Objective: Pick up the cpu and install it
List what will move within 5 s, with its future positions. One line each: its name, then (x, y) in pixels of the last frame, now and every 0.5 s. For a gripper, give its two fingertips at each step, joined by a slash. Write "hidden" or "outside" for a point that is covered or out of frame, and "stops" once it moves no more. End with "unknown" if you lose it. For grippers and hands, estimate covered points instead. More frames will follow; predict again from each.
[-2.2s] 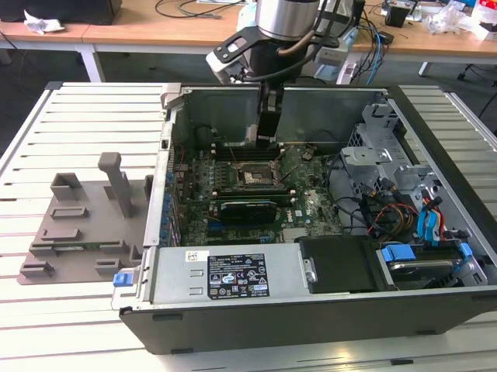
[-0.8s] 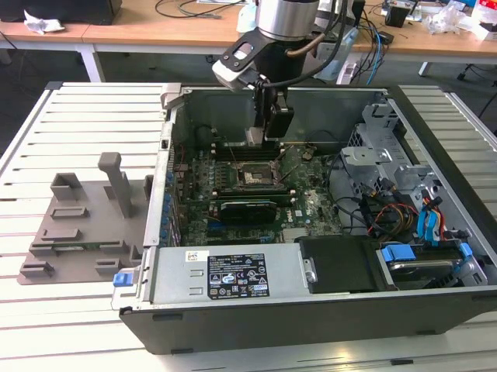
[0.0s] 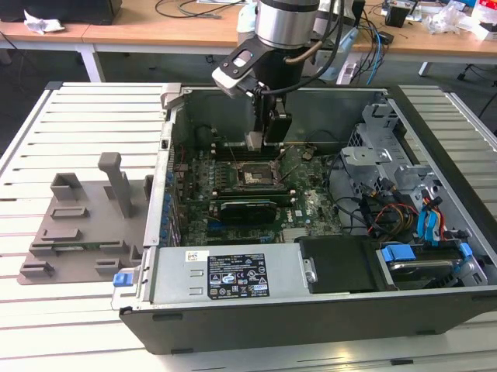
square silver CPU: (259, 141) (259, 144) (259, 148) (258, 150) (258, 152) (258, 154) (257, 157) (257, 159) (257, 161) stops
gripper: (265, 154)/(259, 137) (264, 157)/(259, 141) (264, 160)/(259, 143) (264, 162)/(259, 145) (264, 164)/(258, 147) (263, 166)/(258, 149) (263, 168)/(258, 152) (263, 170)/(258, 153) (262, 172)/(257, 155) stops

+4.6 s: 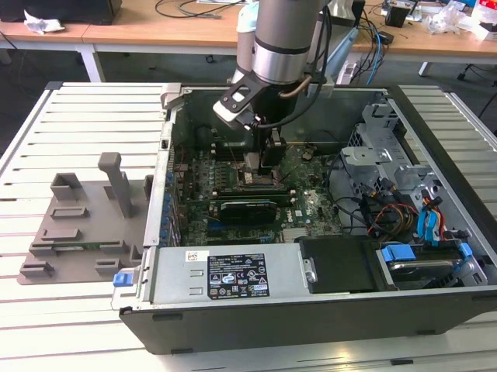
square silver CPU: (257, 162) (257, 163) (257, 164) (257, 165) (257, 167) (257, 168) (257, 169) (257, 170) stops
gripper: (262, 173)/(257, 157) (262, 175)/(257, 158) (262, 176)/(257, 159) (262, 176)/(257, 160) (262, 178)/(257, 161) (261, 179)/(257, 163) (261, 180)/(257, 164) (261, 181)/(257, 165) (261, 182)/(257, 165) stops

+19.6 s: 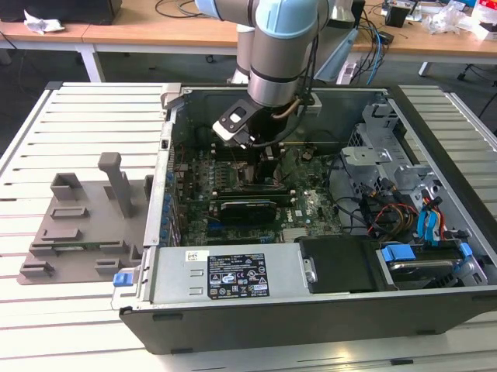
metal CPU socket load plate: (287, 163) (287, 163) (287, 163) (287, 163) (287, 163) (287, 163) (287, 163) (287, 163) (287, 163) (285, 163) (276, 162)
gripper: (257, 183)/(252, 165) (258, 179)/(253, 161) (257, 160)/(255, 152) (257, 141)/(257, 141) (257, 140)/(257, 140) (257, 140)/(257, 140) (271, 141)/(271, 141) (290, 142)/(290, 142) (306, 148)/(306, 148) (304, 153)/(304, 153) (290, 154)/(290, 154)

